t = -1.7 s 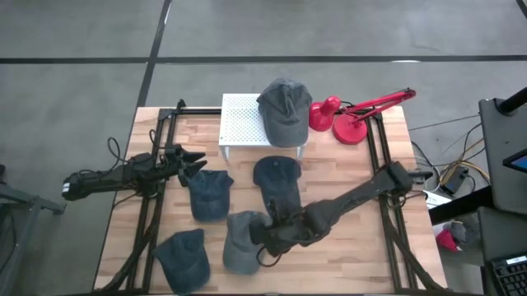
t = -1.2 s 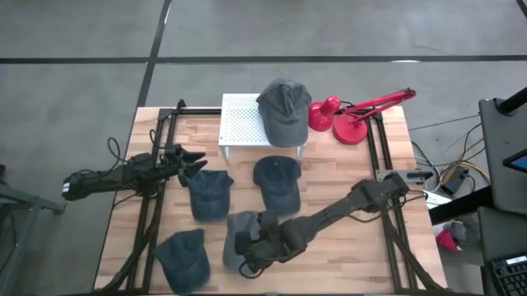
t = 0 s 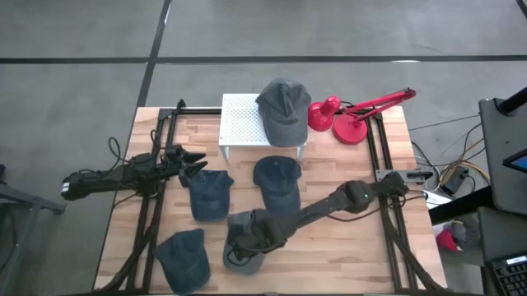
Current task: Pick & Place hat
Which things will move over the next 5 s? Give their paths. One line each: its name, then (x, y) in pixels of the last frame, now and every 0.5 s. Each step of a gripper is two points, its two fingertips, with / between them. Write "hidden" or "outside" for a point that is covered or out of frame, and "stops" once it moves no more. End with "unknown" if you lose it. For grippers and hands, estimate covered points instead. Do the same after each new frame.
gray baseball cap: (246, 242) (250, 245) (253, 247) (254, 249) (254, 254) (253, 252) (262, 226) (278, 192) (285, 166) (285, 147) (284, 129)
robot's right gripper: (238, 236)/(258, 239) (244, 243)/(265, 246) (249, 245)/(268, 247) (254, 247)/(261, 248) (255, 252)/(256, 252) (255, 250)/(255, 250) (266, 224)/(266, 224) (284, 192)/(284, 192) (290, 163)/(290, 163) (292, 134)/(292, 134) (294, 111)/(294, 111)

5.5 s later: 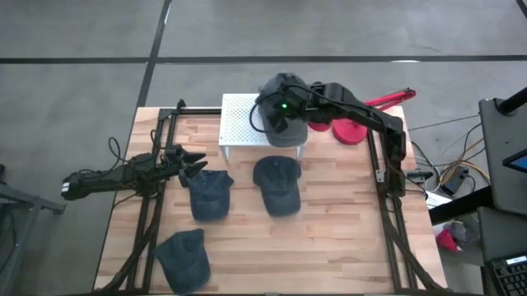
robot's right gripper: (287, 105)/(287, 105) (287, 105)/(287, 105) (288, 111)/(288, 111) (287, 112)/(287, 112) (283, 114)/(288, 111) (282, 113)/(292, 108) (283, 112)/(297, 104) (288, 115)/(303, 108) (296, 131)/(306, 126) (299, 146)/(302, 144) (316, 169)/(316, 169)

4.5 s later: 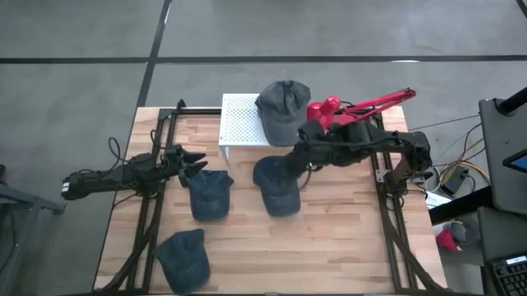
robot's right gripper: (299, 146)/(302, 144) (316, 169)/(316, 169) (334, 184)/(334, 184) (324, 209)/(324, 209) (327, 184)/(327, 184) (340, 173)/(340, 173) (344, 168)/(344, 168) (340, 172)/(340, 172) stops

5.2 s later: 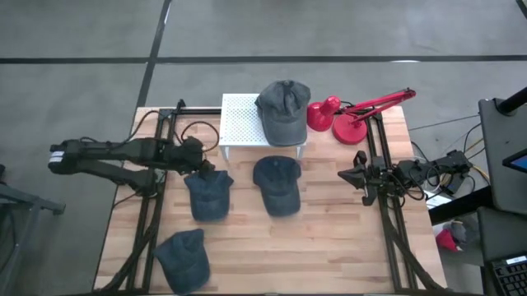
robot's left gripper: (207, 161)/(215, 165) (203, 175)/(213, 178) (204, 177)/(214, 180) (206, 178)/(216, 181) (211, 191)/(222, 191) (212, 190)/(223, 190) (210, 189)/(221, 189) (207, 189)/(220, 189) (207, 188)/(222, 188) (209, 192)/(223, 190) (212, 189)/(219, 188)

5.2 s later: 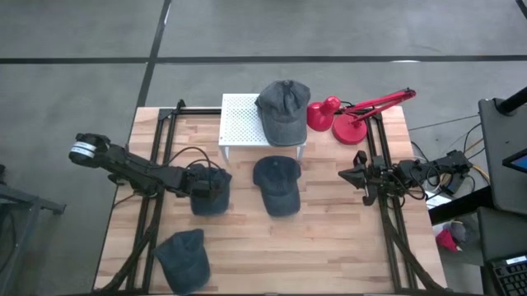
navy blue baseball cap: (209, 191) (213, 192) (219, 196) (228, 180) (228, 149) (223, 119) (226, 113) (231, 113) (236, 119) stops
robot's left gripper: (216, 188)/(219, 188) (222, 188)/(222, 188) (223, 191)/(223, 191) (233, 180)/(233, 180) (222, 135)/(222, 135) (219, 110)/(219, 110) (228, 101)/(228, 101) (232, 103)/(232, 103) (237, 110)/(238, 110) (241, 110)/(242, 111) (242, 111)/(243, 112)

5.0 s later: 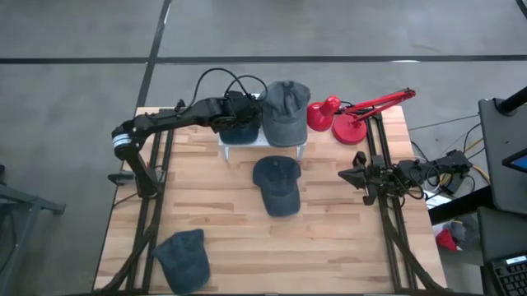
robot's left gripper: (242, 111)/(243, 112) (241, 112)/(246, 113) (240, 112)/(245, 113) (237, 107)/(242, 108) (235, 117)/(240, 118) (231, 150)/(235, 152) (226, 178)/(231, 180) (215, 206)/(220, 207) (210, 229)/(215, 229) (197, 250)/(203, 249) (189, 259)/(195, 260)

